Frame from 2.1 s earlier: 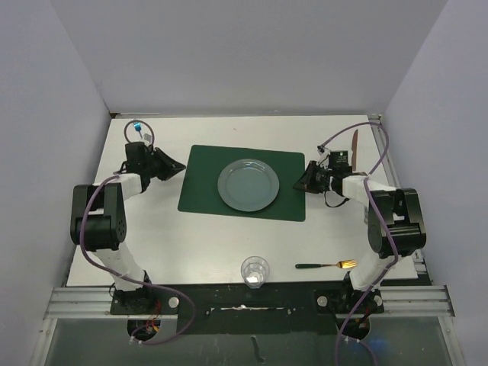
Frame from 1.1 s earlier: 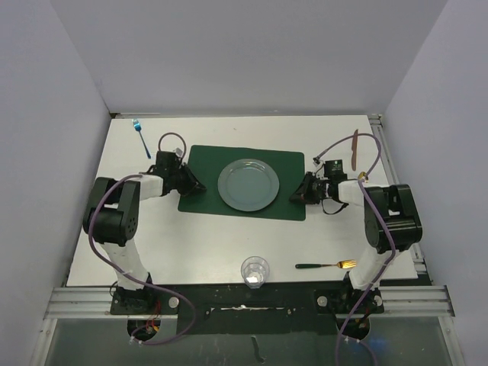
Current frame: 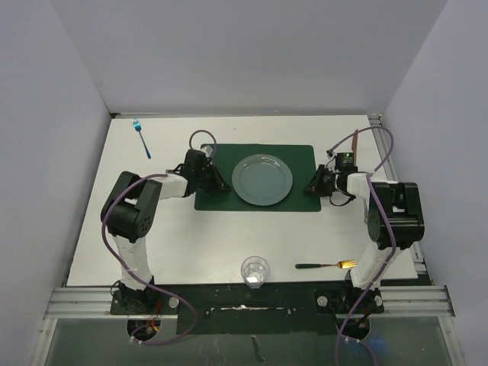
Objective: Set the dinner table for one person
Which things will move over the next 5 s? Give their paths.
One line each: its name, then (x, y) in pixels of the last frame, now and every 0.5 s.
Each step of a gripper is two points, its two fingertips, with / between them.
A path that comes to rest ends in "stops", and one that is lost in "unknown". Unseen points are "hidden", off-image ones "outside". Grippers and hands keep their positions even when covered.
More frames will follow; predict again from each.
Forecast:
dark green placemat: (258, 177) (261, 182) (262, 186) (260, 188) (259, 189) stops
grey-blue plate: (262, 180) (265, 185) (267, 188) (265, 191) (263, 192) stops
robot's left gripper: (230, 190)/(230, 190) (234, 199)/(235, 199) (234, 200)/(234, 200) (230, 202)/(231, 201) (228, 202)/(229, 202) (227, 201)/(227, 201) (225, 203)/(226, 202) (215, 193)/(217, 192) (215, 179)/(215, 177) (218, 182)/(217, 180) (218, 184)/(217, 177)
robot's right gripper: (304, 192)/(306, 192) (309, 193)/(311, 194) (310, 200)/(311, 201) (308, 201)/(309, 202) (306, 203)/(307, 204) (304, 205)/(306, 205) (302, 204)/(307, 206) (303, 195)/(312, 198) (304, 192)/(309, 194) (298, 191)/(301, 193) (295, 186)/(299, 189)

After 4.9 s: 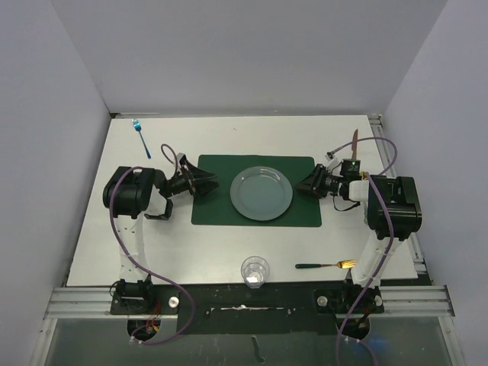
robot's left gripper: (218, 183)/(216, 175) (219, 187)/(218, 181) (222, 188)/(223, 183) (225, 189)/(227, 183) (232, 187)/(234, 183) (231, 189)/(233, 185) (227, 192)/(230, 188) (229, 192)/(232, 187) (234, 192)/(235, 189) stops
robot's right gripper: (295, 187)/(299, 190) (294, 186)/(298, 188) (288, 184)/(292, 186) (284, 184)/(288, 187) (284, 184)/(288, 187) (284, 184)/(288, 186) (284, 184)/(287, 186) (283, 184)/(286, 186) (283, 184)/(286, 186) (284, 184)/(288, 186) (292, 186)/(295, 188)

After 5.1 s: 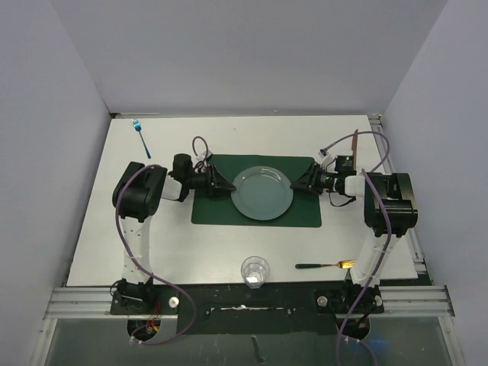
grey-blue plate: (262, 193) (262, 192) (262, 191) (262, 190) (262, 189) (260, 189) (260, 190) (259, 189) (257, 188) (255, 185) (254, 185)
robot's right gripper: (292, 187)/(295, 188) (293, 187)/(294, 188) (293, 187)/(294, 188) (292, 187)/(293, 188) (291, 186)/(292, 187) (289, 186)/(292, 188) (285, 186)/(287, 188) (284, 186)/(286, 187) (282, 184)/(284, 185) (280, 180)/(282, 181) (278, 180)/(280, 181)

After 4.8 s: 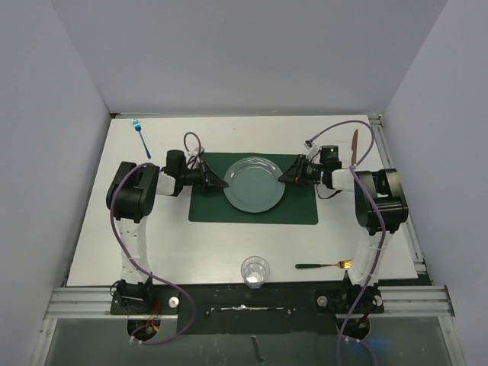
robot's left gripper: (228, 185)/(228, 184) (227, 185)/(228, 185) (227, 187)/(227, 186) (226, 187)/(227, 186) (225, 190)/(230, 186) (221, 190)/(226, 186) (208, 193)/(215, 188) (207, 195)/(212, 192) (211, 197)/(212, 197) stops
robot's right gripper: (279, 179)/(281, 180) (278, 180)/(280, 181) (277, 181)/(279, 182) (277, 181)/(279, 182) (273, 182)/(278, 184) (280, 182)/(286, 184) (290, 177)/(292, 178) (295, 191)/(296, 191) (300, 190)/(302, 191) stops

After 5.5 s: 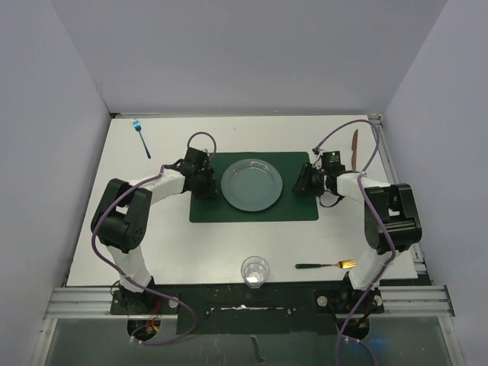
robot's left gripper: (212, 197)/(219, 195) (195, 167)/(209, 163) (158, 154)/(173, 148) (186, 185)/(194, 183) (191, 176)/(196, 174) (273, 189)/(279, 192) (294, 236)/(300, 244) (306, 247)/(312, 256) (320, 252)/(324, 262) (326, 260)/(328, 270) (327, 260)/(329, 269)
robot's right gripper: (294, 190)/(302, 192) (302, 160)/(315, 162) (316, 163)/(331, 165) (318, 190)/(320, 191) (319, 188)/(324, 189) (329, 180)/(337, 182) (343, 163)/(352, 165) (358, 149)/(368, 152) (359, 154)/(369, 157) (356, 158)/(366, 161) (355, 160)/(365, 163)

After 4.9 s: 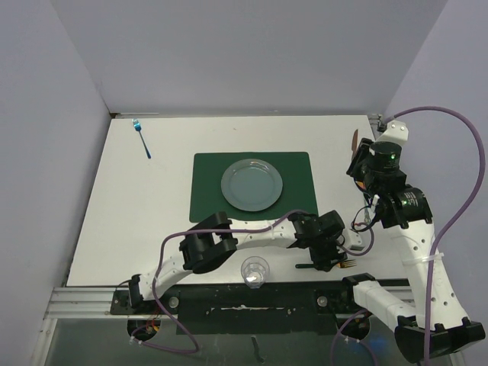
gold fork with dark green handle: (326, 265) (326, 264) (326, 263) (326, 261) (326, 258) (318, 243) (301, 221) (278, 200) (246, 177) (220, 190) (210, 199)
robot's left gripper: (327, 260)/(329, 270) (326, 257)/(328, 266) (326, 256)/(327, 264) (326, 258)/(327, 264) (327, 258)/(327, 259) (322, 248)/(323, 249) (300, 216)/(300, 217) (297, 198)/(297, 199) (251, 169)/(252, 169) (215, 186)/(216, 186) (199, 197)/(200, 197)
robot's right gripper: (355, 160)/(365, 163) (354, 162)/(364, 165) (354, 162)/(365, 165) (358, 162)/(370, 165) (366, 160)/(381, 164) (363, 161)/(378, 165) (364, 161)/(379, 166) (362, 158)/(377, 163) (356, 158)/(371, 162) (354, 158)/(369, 163) (357, 161)/(372, 165)

